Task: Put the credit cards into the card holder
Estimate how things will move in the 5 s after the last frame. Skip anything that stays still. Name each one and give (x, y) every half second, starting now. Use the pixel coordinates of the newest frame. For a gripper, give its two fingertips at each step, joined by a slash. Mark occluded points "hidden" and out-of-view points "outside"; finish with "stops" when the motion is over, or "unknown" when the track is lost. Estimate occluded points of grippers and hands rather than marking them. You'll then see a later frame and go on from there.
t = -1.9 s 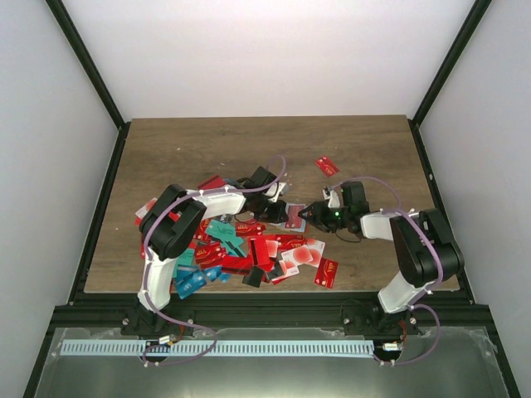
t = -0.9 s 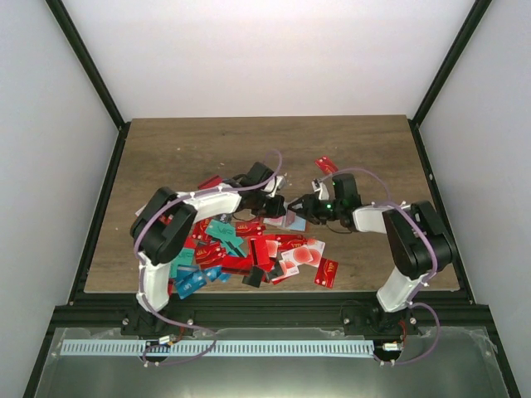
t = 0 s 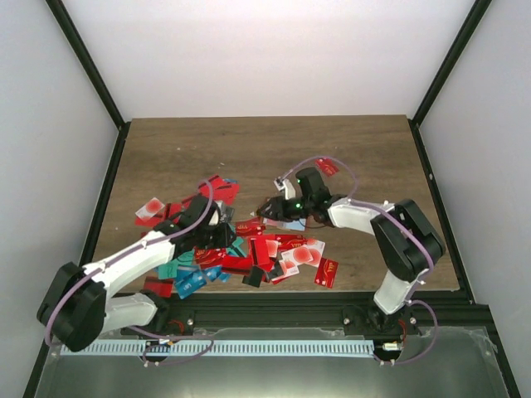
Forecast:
blue VIP card: (191, 284) (191, 284) (191, 284) (191, 284) (191, 284) (191, 284) (191, 284) (191, 283) (192, 282) (195, 279) (199, 269)
robot's left gripper: (230, 238)/(236, 237) (221, 268)/(229, 267) (227, 274)/(234, 272) (229, 269)/(235, 266) (228, 268)/(235, 266) (220, 266)/(226, 264) (187, 275)/(196, 268) (175, 294)/(190, 281) (179, 294)/(193, 279) (183, 293)/(191, 284) (191, 281)/(193, 279)
robot's right gripper: (257, 214)/(265, 214) (239, 250)/(246, 247) (235, 256)/(242, 252) (237, 265)/(245, 262) (237, 273)/(243, 273) (234, 266)/(240, 267) (215, 259)/(221, 256) (217, 268)/(222, 265) stops

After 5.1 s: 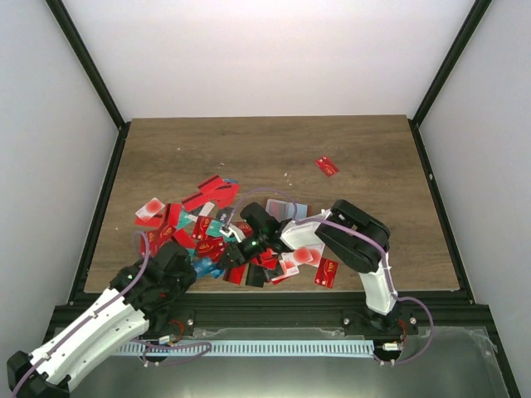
blue VIP card: (200, 268) (197, 251) (224, 221) (274, 209) (283, 221) (283, 225) (285, 209) (289, 186) (289, 181) (284, 178) (282, 198)
robot's left gripper: (193, 278)/(194, 276) (193, 264)/(193, 264) (222, 228)/(222, 228) (263, 212)/(263, 212) (269, 222)/(269, 222) (269, 225)/(269, 226) (264, 205)/(274, 207) (278, 183)/(280, 182) (285, 181)/(286, 181) (283, 178)/(283, 178) (281, 202)/(281, 202)
robot's right gripper: (217, 268)/(222, 265) (216, 259)/(221, 256) (251, 215)/(260, 212) (284, 226)/(295, 223) (290, 231)/(290, 226) (291, 229)/(291, 229) (292, 214)/(292, 214) (295, 192)/(295, 192) (293, 187)/(293, 187) (299, 184)/(303, 186) (304, 208)/(315, 212)

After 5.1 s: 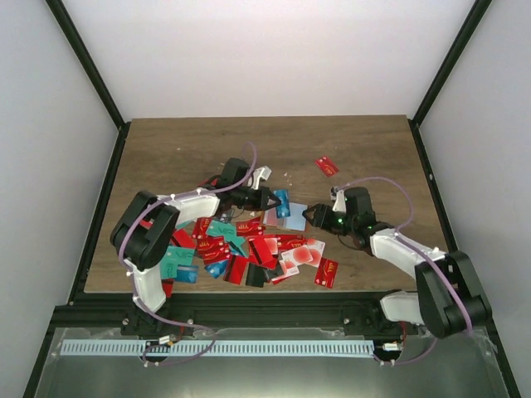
blue VIP card: (282, 203) (280, 204) (279, 206) (282, 208) (283, 211) (284, 214) (286, 215) stops
robot's left gripper: (280, 202)/(280, 202) (279, 203)/(279, 203) (277, 204)/(277, 204) (281, 206)/(281, 206) (282, 209)/(282, 209) (282, 213)/(282, 213) (284, 215)/(284, 215) (285, 216)/(285, 216) (284, 217)/(284, 217) stops
robot's right gripper: (304, 212)/(315, 217) (304, 215)/(312, 219) (303, 217)/(310, 220) (302, 219)/(308, 222) (301, 219)/(308, 222) (301, 218)/(307, 221) (301, 218)/(307, 221) (300, 217)/(306, 220) (300, 215)/(305, 218) stops

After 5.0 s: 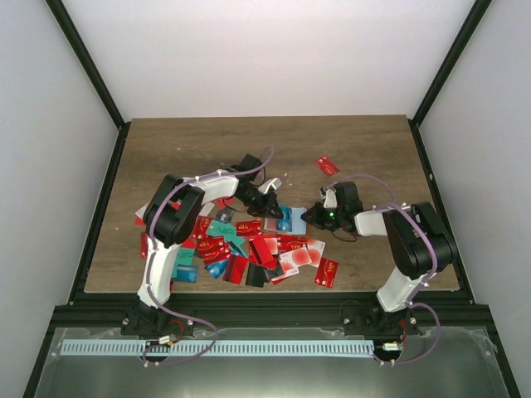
card holder with clear sleeves: (285, 220) (286, 220) (286, 221) (287, 221) (288, 221) (288, 221) (288, 221) (291, 222) (294, 221) (296, 217) (296, 217)
robot's left gripper: (281, 217)/(281, 217) (281, 218)/(281, 218) (283, 218)/(283, 218) (283, 219)/(283, 219) (284, 216)/(284, 216) (282, 218)/(282, 218) (281, 219)/(281, 219) (285, 220)/(285, 220) (290, 218)/(290, 218) (290, 212)/(290, 212) (282, 206)/(282, 206)

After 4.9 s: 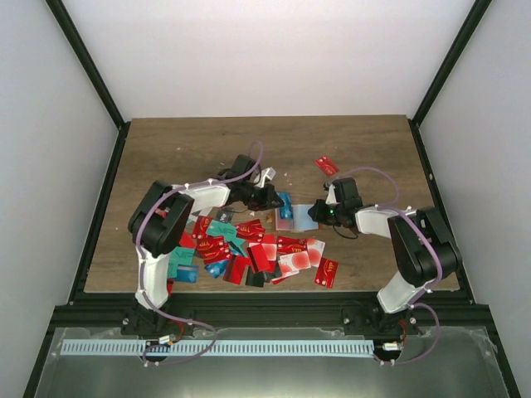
blue VIP card: (285, 206) (284, 219) (289, 231) (292, 227) (293, 221) (294, 216) (292, 213) (294, 216) (300, 218) (302, 221) (302, 223)
robot's left gripper: (283, 205)/(283, 205) (280, 221)/(280, 221) (287, 229)/(287, 229) (290, 225)/(290, 225) (289, 217)/(290, 217) (291, 212)/(291, 212) (289, 213)/(289, 213) (293, 214)/(293, 214) (297, 216)/(297, 216) (300, 221)/(300, 221) (299, 221)/(299, 221)
robot's right gripper: (310, 212)/(312, 213) (309, 212)/(312, 213) (309, 212)/(312, 213) (309, 212)/(312, 213) (309, 212)/(312, 212) (309, 212)/(312, 213) (310, 212)/(312, 213) (311, 213)/(313, 214) (314, 215)/(324, 218) (320, 219)/(327, 223) (319, 217)/(321, 219)

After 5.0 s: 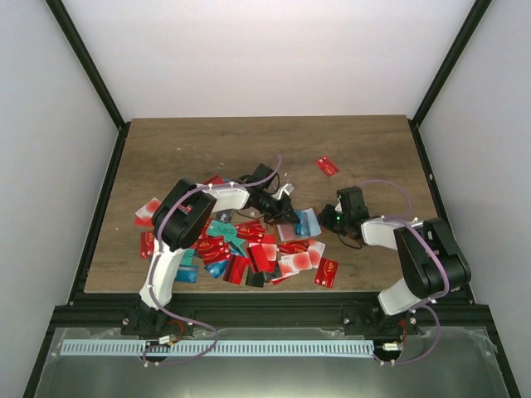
blue VIP card: (302, 223) (302, 225) (305, 221) (298, 221) (286, 221) (286, 221) (286, 221) (285, 219) (286, 218) (281, 215) hidden
card holder with clear sleeves: (298, 225) (297, 227) (295, 223) (289, 221) (277, 221) stops
robot's left gripper: (299, 222)/(299, 222) (298, 224)/(298, 224) (301, 220)/(302, 219) (291, 218)/(301, 215) (275, 216)/(294, 214) (273, 213)/(274, 213) (276, 220)/(276, 220) (277, 224)/(277, 224) (278, 224)/(278, 224) (275, 220)/(275, 220) (244, 218)/(246, 218)
robot's right gripper: (318, 217)/(321, 219) (315, 218)/(319, 220) (315, 218)/(319, 220) (317, 221)/(321, 223) (310, 216)/(315, 218) (296, 220)/(301, 223) (294, 223)/(299, 225) (292, 224)/(297, 226) (289, 223)/(294, 226) (276, 218)/(282, 219) (260, 217)/(267, 218)

